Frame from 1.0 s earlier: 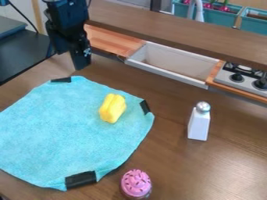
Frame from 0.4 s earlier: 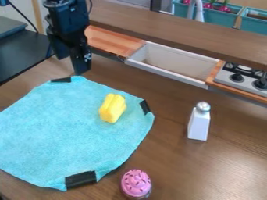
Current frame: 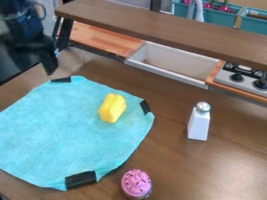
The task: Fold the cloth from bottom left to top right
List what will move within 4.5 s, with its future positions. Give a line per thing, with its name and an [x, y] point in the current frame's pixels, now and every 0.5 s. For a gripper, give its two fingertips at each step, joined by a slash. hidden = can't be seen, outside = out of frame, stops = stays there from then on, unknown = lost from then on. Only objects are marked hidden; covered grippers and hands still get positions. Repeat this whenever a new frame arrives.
turquoise cloth with black tape: [63, 132] [63, 132] [63, 132] [63, 132] [65, 131] [68, 129] [71, 128] [85, 125] [97, 120] [103, 116]
black robot gripper: [51, 73]/[23, 68] outside outside outside outside outside [11, 89]/[4, 90] [44, 79]/[38, 80] [93, 73]/[87, 74] [122, 71]/[116, 72]

